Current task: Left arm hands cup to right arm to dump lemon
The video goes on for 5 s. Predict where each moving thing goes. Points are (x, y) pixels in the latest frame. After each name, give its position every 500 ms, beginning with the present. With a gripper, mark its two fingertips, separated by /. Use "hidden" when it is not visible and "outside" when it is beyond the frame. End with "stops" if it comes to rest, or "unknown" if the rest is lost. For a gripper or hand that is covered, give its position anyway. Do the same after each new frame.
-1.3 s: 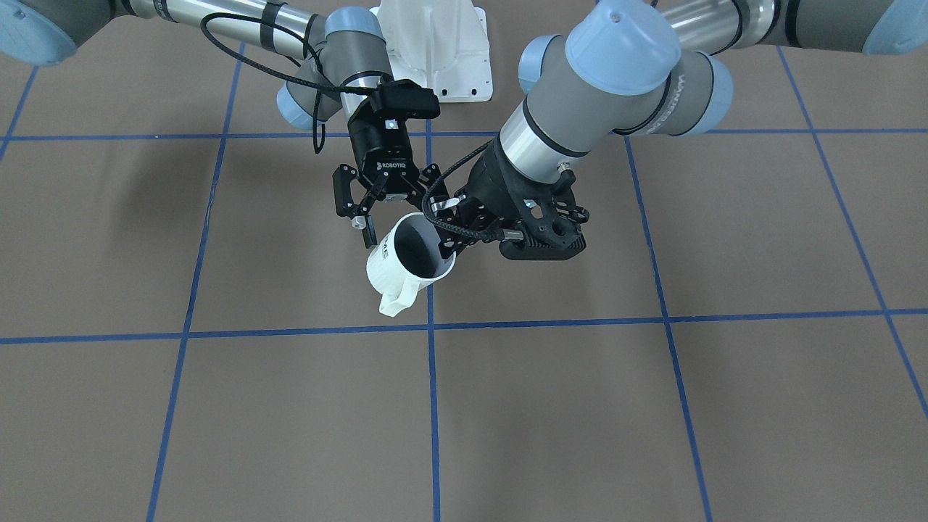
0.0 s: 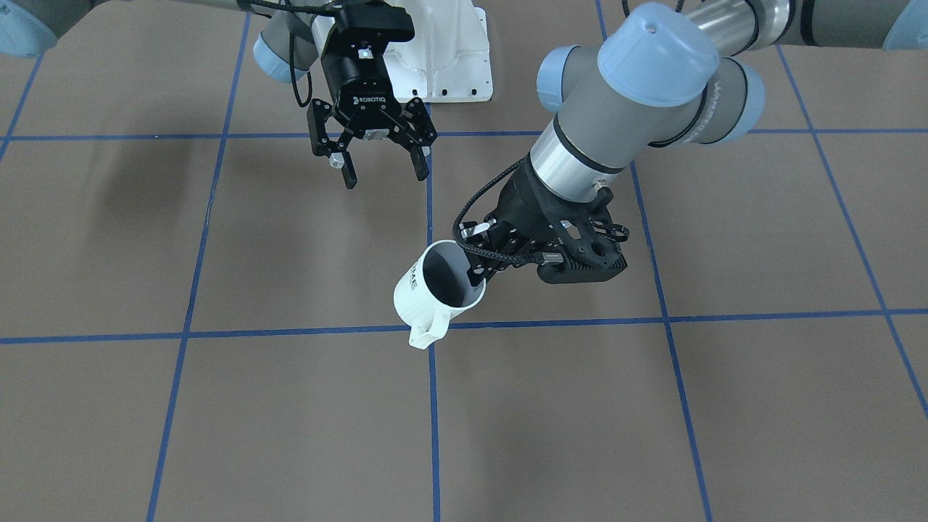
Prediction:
white mug: (438, 291) (502, 307) (566, 323) (648, 311) (738, 287) (776, 273) (786, 265) (790, 260) (778, 260) (767, 261) (767, 261)
robot's left gripper: (477, 280)/(474, 280) (544, 311)/(541, 311) (599, 318)/(596, 318) (694, 302)/(692, 302) (782, 279)/(780, 279) (839, 258)/(837, 258) (850, 256)/(848, 256) (815, 254)/(813, 254) (796, 258)/(794, 258) (808, 263)/(774, 256) (866, 259)/(810, 249)
robot's right gripper: (421, 180)/(355, 187) (390, 230)/(320, 237) (326, 297)/(243, 313) (254, 324)/(164, 342) (126, 310)/(31, 333) outside outside outside stops

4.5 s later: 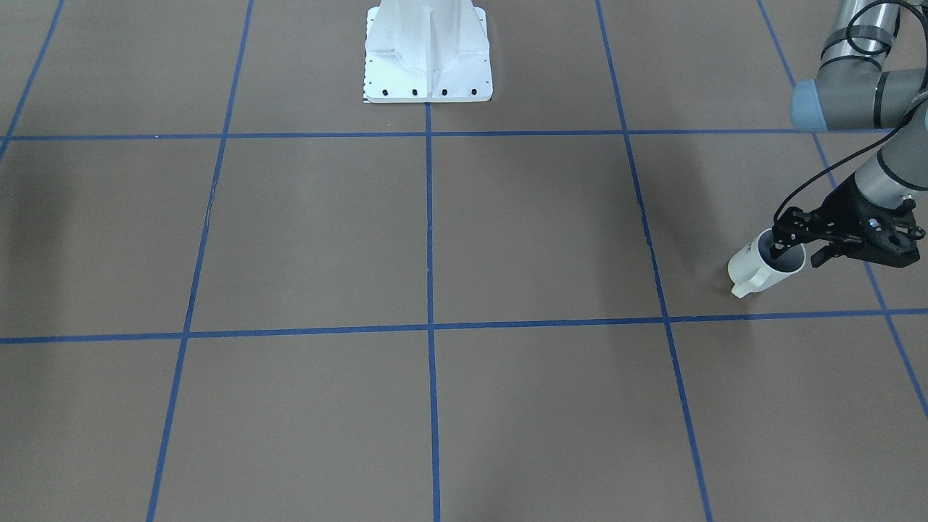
robot's left gripper: (808, 263)/(774, 256) (866, 259)/(810, 249) outside/(916, 221) outside outside stops

